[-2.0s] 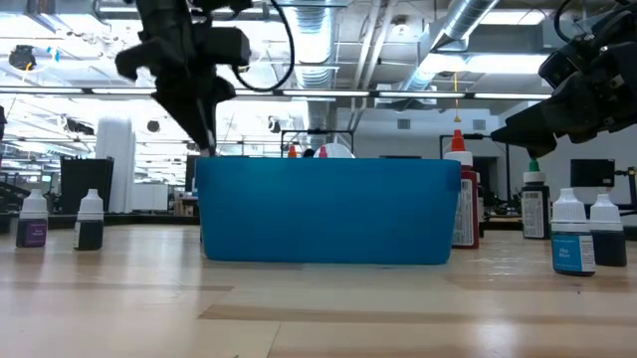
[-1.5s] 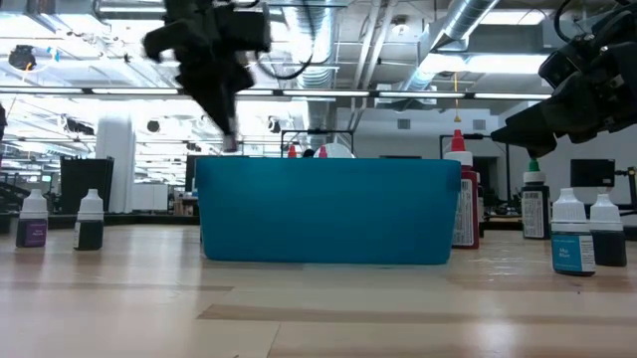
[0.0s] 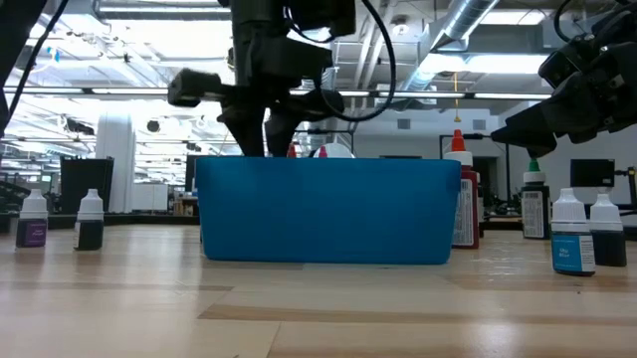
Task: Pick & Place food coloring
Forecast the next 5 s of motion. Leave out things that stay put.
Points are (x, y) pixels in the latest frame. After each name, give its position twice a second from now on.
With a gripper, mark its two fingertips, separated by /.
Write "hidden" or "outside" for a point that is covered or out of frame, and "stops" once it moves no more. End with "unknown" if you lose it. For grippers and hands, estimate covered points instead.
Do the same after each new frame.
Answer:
robot's left gripper: (275, 180)/(264, 181) (279, 195)/(267, 196) (286, 206)/(274, 206) (280, 213)/(268, 214) (282, 215)/(271, 216) (282, 214)/(270, 216) (291, 206)/(267, 210) (285, 168)/(262, 171) (246, 131)/(225, 129) (221, 153)/(203, 152) (220, 186)/(204, 187)

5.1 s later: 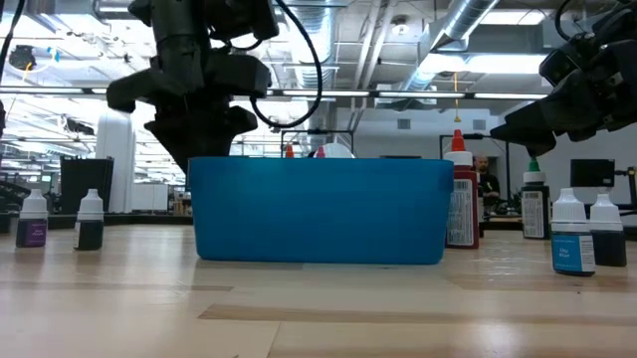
small white-capped dropper bottle: hidden hidden hidden hidden hidden (215, 165) (236, 163) (257, 160) (270, 159) hidden hidden
robot's left gripper: (221, 189)/(205, 190) (225, 202)/(210, 204) (226, 218)/(212, 221) (220, 219)/(210, 221) (210, 196)/(203, 197) (206, 157)/(200, 156) (239, 129)/(234, 128) (274, 142)/(268, 142) (266, 171)/(255, 172) (270, 193)/(258, 195) (270, 203)/(258, 205)

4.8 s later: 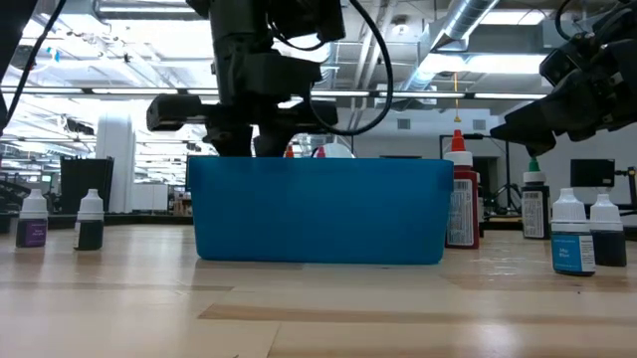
robot's left gripper: (269, 202)/(258, 204) (268, 204)/(257, 206) (269, 204)/(256, 206) (274, 202)/(254, 206) (279, 200)/(260, 205) (285, 157)/(267, 161) (206, 140)/(183, 139) (148, 153)/(122, 152) (106, 158)/(76, 156) (113, 186)/(86, 187) (111, 215)/(83, 218)

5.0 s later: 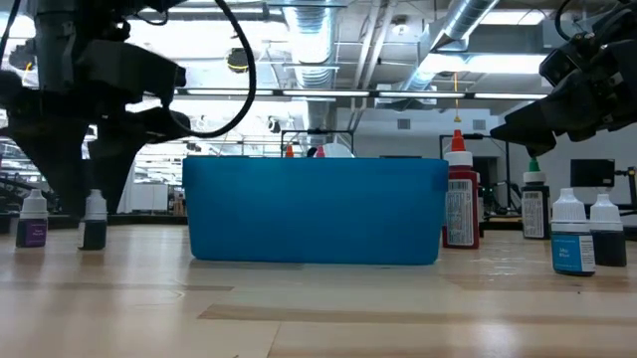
dark dropper bottle with white cap: (94, 221) (94, 221) (129, 179) (179, 126) (225, 131) (253, 140) (276, 147) (274, 163) hidden hidden hidden
robot's left gripper: (111, 215)/(83, 218) (107, 218)/(90, 220) (135, 184)/(121, 185) (189, 121)/(178, 120) (235, 127)/(227, 128) (267, 143)/(259, 144) (288, 145)/(280, 146) (273, 167)/(264, 167) (268, 194)/(258, 195) (272, 197)/(264, 199) (271, 197)/(262, 199)

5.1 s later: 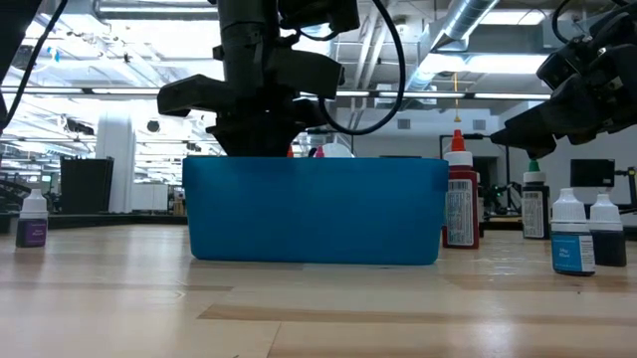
purple-label dropper bottle: (33, 220) (33, 220) (33, 220) (33, 220) (33, 220) (33, 220) (33, 220) (33, 220) (33, 220) (50, 220) (79, 211)
robot's left gripper: (271, 197)/(262, 199) (271, 198)/(258, 200) (275, 196)/(262, 199) (290, 180)/(276, 183) (227, 132)/(208, 133) (128, 156)/(106, 156) (60, 171)/(34, 169) (49, 185)/(22, 184) (42, 211)/(14, 212) (62, 216)/(37, 219) (92, 209)/(78, 210)

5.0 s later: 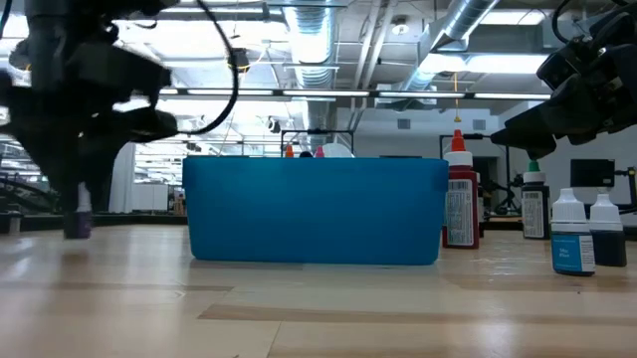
purple-label dropper bottle: (79, 211) (144, 140) (223, 101) hidden hidden hidden hidden hidden hidden hidden hidden
robot's left gripper: (92, 209)/(78, 210) (159, 137)/(146, 136) (233, 94)/(224, 94) (257, 109)/(249, 109) (276, 161)/(267, 163) (263, 188)/(253, 190) (264, 204)/(254, 207) (268, 209)/(258, 212) (272, 208)/(256, 213) (265, 157)/(247, 161) (160, 112)/(129, 114)

